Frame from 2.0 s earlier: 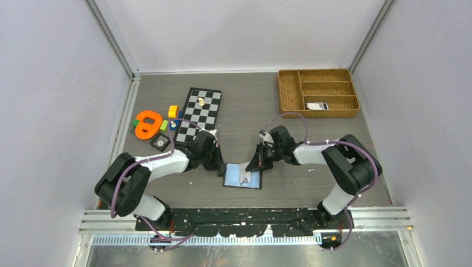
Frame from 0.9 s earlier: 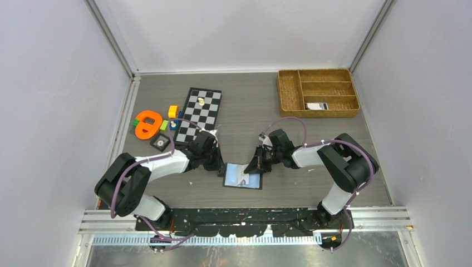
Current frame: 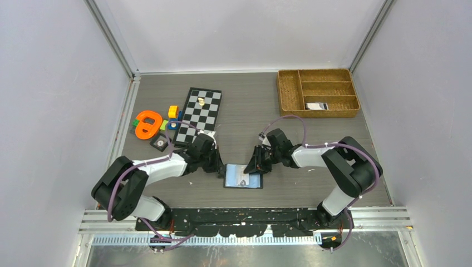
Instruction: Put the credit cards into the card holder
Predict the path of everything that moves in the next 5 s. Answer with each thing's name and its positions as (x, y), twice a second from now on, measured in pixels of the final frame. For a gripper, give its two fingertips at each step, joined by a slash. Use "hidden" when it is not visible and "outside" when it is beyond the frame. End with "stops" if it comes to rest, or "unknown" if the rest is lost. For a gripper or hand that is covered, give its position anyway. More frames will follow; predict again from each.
white credit card: (243, 176) (242, 176) (242, 177) (242, 178) (241, 179) (240, 180) (239, 180) (238, 180) (234, 181) stops
robot's right gripper: (245, 172)/(247, 173) (248, 174)/(252, 175) (245, 177)/(249, 177) (246, 176)/(250, 177) (239, 177)/(242, 177) (244, 176)/(249, 177) (242, 177)/(247, 178) (241, 178)/(245, 179) (234, 179)/(238, 179) stops

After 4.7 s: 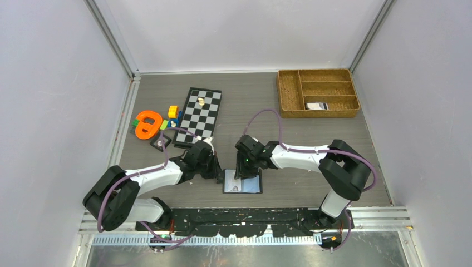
robot's left gripper: (223, 175)/(223, 175) (223, 175)/(223, 175) (223, 175)/(223, 175) (221, 176)/(221, 176) (203, 166)/(221, 165) (185, 136)/(204, 137) (180, 135)/(199, 138) stops
robot's right gripper: (236, 178)/(241, 178) (236, 178)/(241, 178) (233, 179)/(238, 180) (232, 179)/(238, 179) (262, 130)/(277, 135) (315, 101)/(321, 107) (326, 99)/(329, 104) (325, 96)/(327, 101) (324, 98)/(326, 103) stops

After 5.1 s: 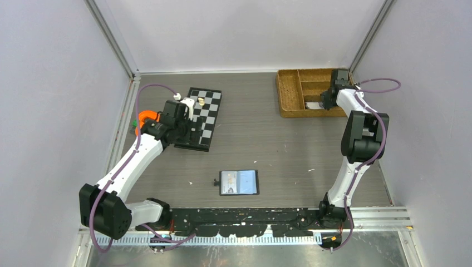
white credit card: (315, 105) (315, 105) (321, 93) (304, 90) (268, 100) (258, 97) (259, 96) (260, 95) (259, 97) (257, 99) (258, 113)
robot's left gripper: (179, 136)/(198, 139) (178, 136)/(198, 139) (179, 136)/(198, 139) (200, 128)/(215, 127) (234, 115)/(243, 111) (245, 109)/(250, 106) (253, 105)/(254, 103) (251, 106)/(252, 104) (251, 105)/(253, 103) (255, 100)/(255, 99) (256, 106)/(256, 106)
robot's right gripper: (322, 101)/(324, 105) (322, 102)/(322, 103) (330, 89)/(330, 89) (330, 84)/(330, 84) (277, 98)/(277, 98) (268, 95)/(268, 95) (266, 95)/(266, 95) (271, 94)/(271, 94) (269, 95)/(269, 95) (267, 96)/(267, 96) (267, 104)/(278, 109)

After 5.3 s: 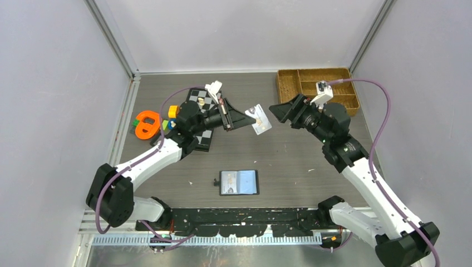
white credit card: (258, 119) (255, 134) (252, 140) (247, 143) (236, 164) (231, 179) stops
robot's left gripper: (255, 120)/(255, 120) (251, 142)/(251, 142) (249, 141)/(251, 141) (247, 142)/(247, 142) (233, 166)/(234, 166) (228, 181)/(229, 181) (229, 183)/(229, 183) (230, 184)/(230, 184) (230, 184)/(230, 184) stops
robot's right gripper: (270, 107)/(282, 110) (252, 134)/(256, 134) (251, 132)/(251, 132) (250, 132)/(254, 133) (255, 157)/(266, 159) (252, 176)/(263, 176) (252, 180)/(260, 181) stops

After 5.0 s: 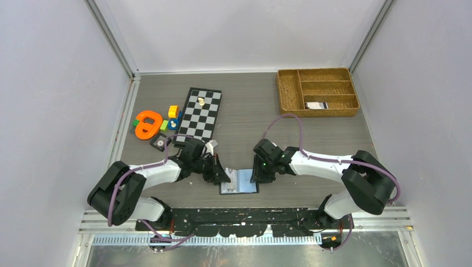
white credit card: (229, 180) (232, 181) (233, 181) (234, 181) (235, 181) (235, 181) (235, 181) (235, 181) (235, 181) (236, 181) (240, 182)

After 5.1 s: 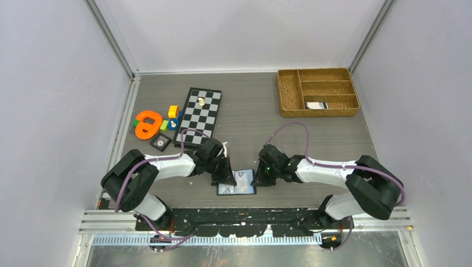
robot's left gripper: (236, 184)/(236, 184) (237, 184)/(238, 184) (234, 182)/(239, 182) (217, 179)/(229, 180) (213, 182)/(223, 182) (216, 183)/(220, 184) (218, 183)/(220, 184) (218, 183)/(220, 183) (219, 183)/(221, 183) (216, 183)/(220, 184) (203, 183)/(214, 184)
robot's right gripper: (253, 184)/(253, 184) (253, 184)/(253, 184) (256, 181)/(260, 182) (251, 180)/(256, 181) (249, 182)/(254, 183) (248, 183)/(251, 184) (247, 181)/(250, 182) (245, 179)/(247, 180) (237, 178)/(240, 179) (227, 178)/(233, 179) (217, 167)/(225, 168)

